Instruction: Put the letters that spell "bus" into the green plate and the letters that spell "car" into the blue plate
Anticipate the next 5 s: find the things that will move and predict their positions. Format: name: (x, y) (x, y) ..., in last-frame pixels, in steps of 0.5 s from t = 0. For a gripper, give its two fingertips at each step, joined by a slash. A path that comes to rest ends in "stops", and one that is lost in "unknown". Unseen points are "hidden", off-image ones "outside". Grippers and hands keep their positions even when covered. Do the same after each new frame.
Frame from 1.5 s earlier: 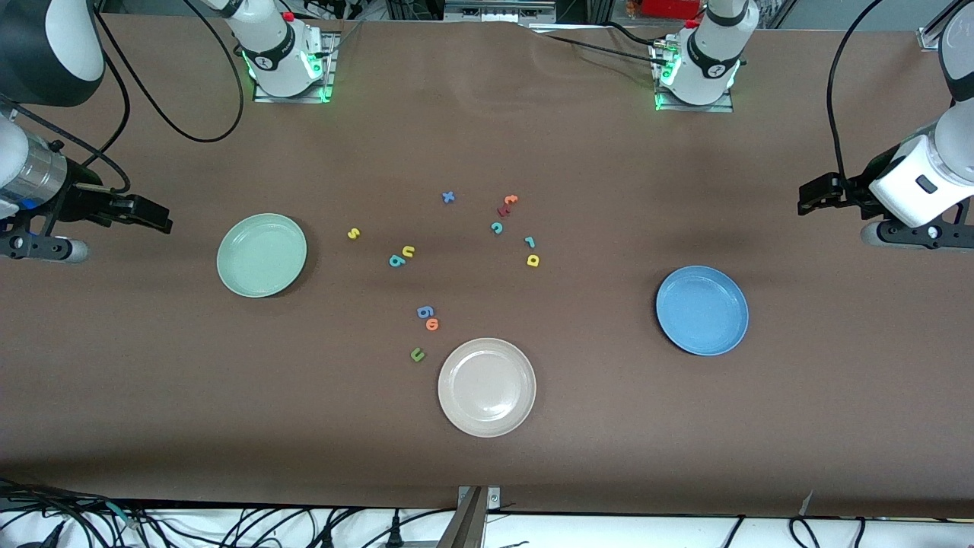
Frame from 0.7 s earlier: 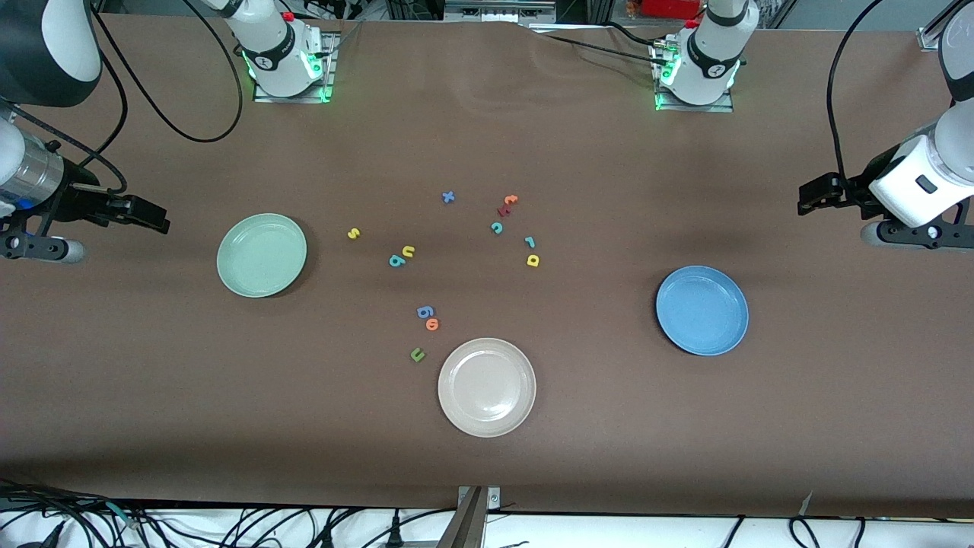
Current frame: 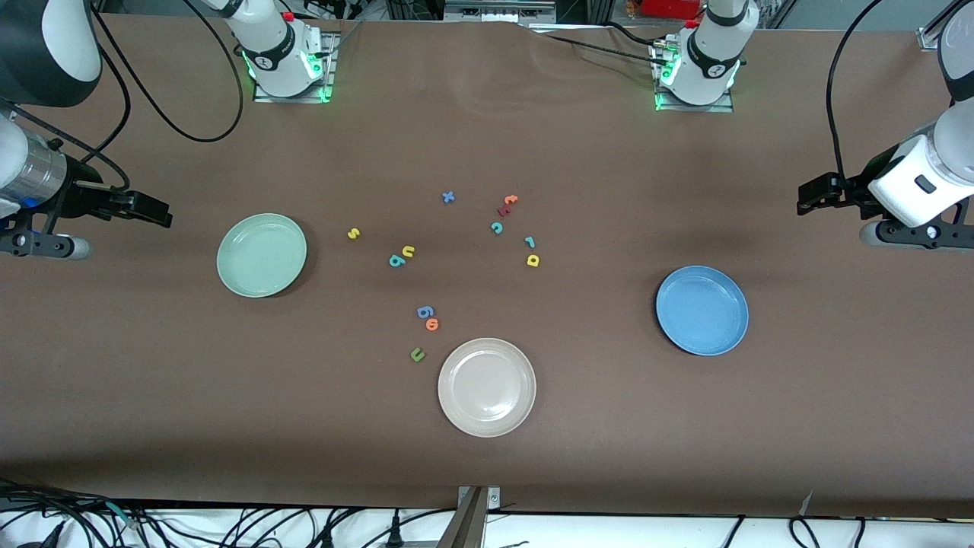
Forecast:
robot's left gripper: (800, 209)/(858, 213) (800, 209)/(858, 213) (799, 209)/(857, 213) (759, 205)/(815, 214) (667, 226)/(719, 234) (577, 260)/(623, 262) (529, 265)/(569, 265) (521, 255)/(559, 254) (522, 254)/(558, 253) (519, 258)/(551, 255) (518, 259)/(537, 257)
robot's right gripper: (115, 216)/(169, 223) (124, 215)/(177, 223) (203, 217)/(252, 232) (293, 231)/(333, 249) (322, 217)/(355, 236) (340, 226)/(368, 245) (344, 228)/(369, 245) (342, 225)/(365, 242) (345, 227)/(362, 240) (351, 233)/(358, 237) (344, 231)/(351, 236)

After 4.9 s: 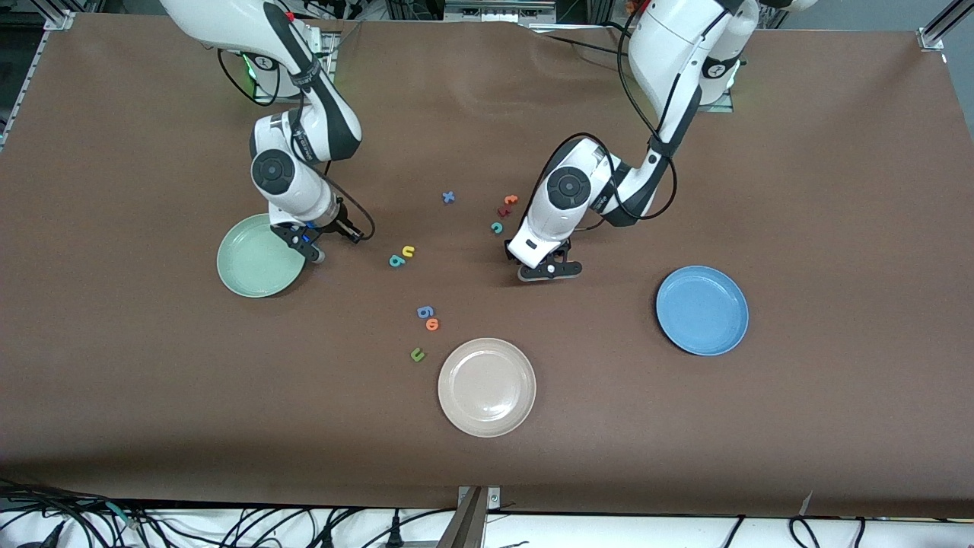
robot's left gripper: (517, 259)/(539, 257) (519, 259)/(531, 258) (519, 259)/(531, 258) (521, 262)/(533, 261) (551, 274)/(563, 274) (604, 277)/(617, 279) (648, 277)/(662, 281) (687, 282)/(700, 286) (693, 305)/(706, 310) (686, 307)/(721, 320) (592, 279)/(633, 283)
robot's right gripper: (348, 231)/(355, 236) (310, 235)/(317, 240) (248, 238)/(256, 241) (235, 242)/(244, 244) (224, 240)/(250, 247) (233, 236)/(270, 248) (298, 231)/(332, 251) (355, 241)/(387, 260) (375, 253)/(407, 269) (381, 255)/(411, 270) (385, 256)/(410, 268)

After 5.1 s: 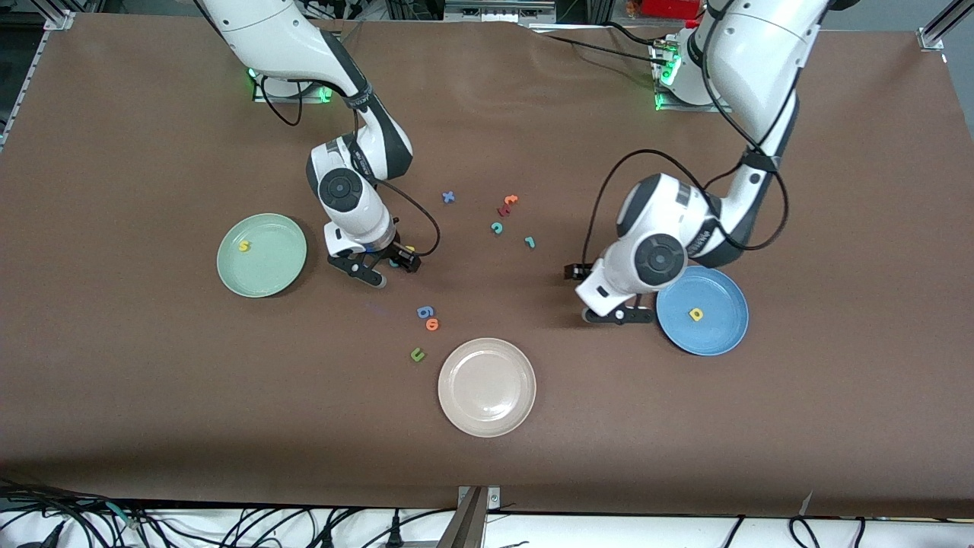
teal letter r: (530, 241) hidden hidden hidden hidden hidden hidden hidden hidden hidden (689, 301)
robot's left gripper: (574, 273)/(615, 274) (532, 260)/(571, 253) (520, 243)/(557, 235) (519, 239)/(554, 230) (516, 237)/(543, 230) (524, 237)/(533, 234) (526, 238)/(533, 236) (586, 262)/(594, 262) (650, 275)/(658, 276) (701, 292)/(708, 295) (677, 293)/(705, 301)
robot's right gripper: (386, 256)/(411, 268) (391, 254)/(411, 264) (390, 255)/(411, 264) (390, 256)/(411, 264) (389, 256)/(410, 264) (387, 257)/(408, 265) (385, 259)/(405, 266) (388, 260)/(401, 265) (369, 256)/(383, 262) (286, 255)/(302, 259) (255, 242)/(271, 245)

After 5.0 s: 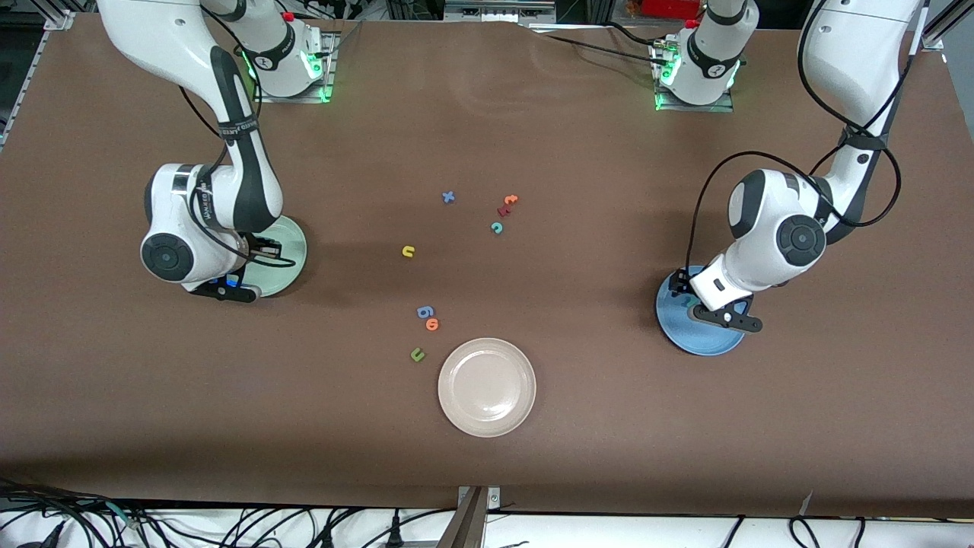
robot's left gripper: (673, 292)/(704, 299) (581, 262)/(622, 260) (511, 223)/(551, 226) (479, 219)/(517, 226) (473, 220)/(510, 230) (470, 217)/(505, 227) (473, 217)/(505, 227) (477, 221)/(503, 229) (480, 223)/(498, 229) (483, 226)/(496, 230) (486, 229)/(497, 233)
robot's right gripper: (256, 241)/(271, 244) (252, 238)/(269, 240) (244, 238)/(282, 244) (319, 233)/(355, 246) (373, 237)/(405, 257) (384, 242)/(415, 263) (395, 242)/(425, 261) (402, 239)/(430, 257) stops

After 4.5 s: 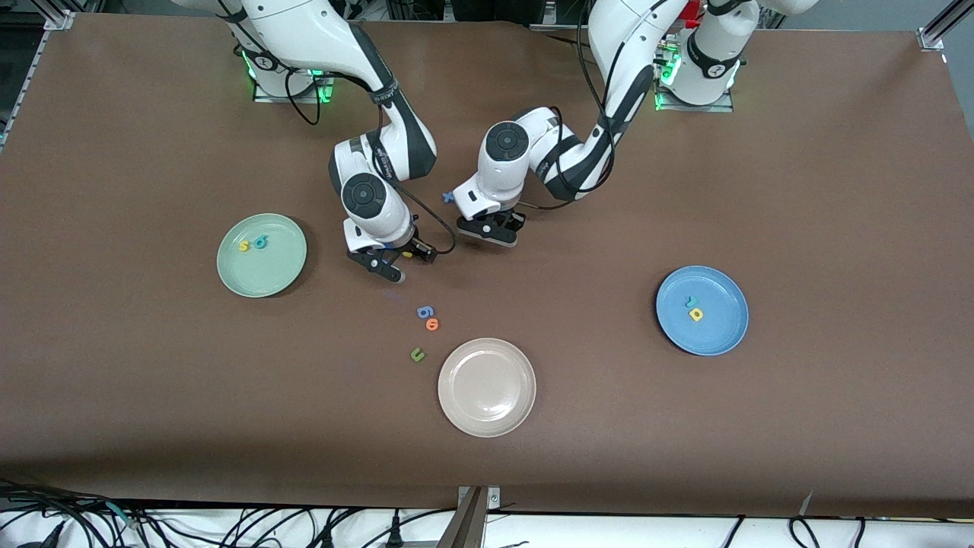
yellow letter u: (408, 251) (408, 251) hidden hidden hidden hidden hidden hidden (274, 254) stops
robot's left gripper: (483, 226)/(496, 230) (486, 230)/(497, 233) (496, 240)/(508, 243) (560, 270)/(573, 275) (640, 290)/(652, 296) (685, 296)/(698, 303) (692, 298)/(727, 314) (715, 278)/(760, 292) (783, 225)/(835, 236) (805, 194)/(862, 205) (779, 190)/(839, 200)
robot's right gripper: (401, 243)/(426, 256) (402, 247)/(423, 257) (406, 249)/(419, 256) (406, 249)/(416, 254) (388, 247)/(397, 253) (314, 237)/(325, 243) (275, 235)/(285, 240) (267, 242)/(279, 246) (247, 239)/(282, 251) (192, 230)/(237, 245) (150, 214)/(200, 230)

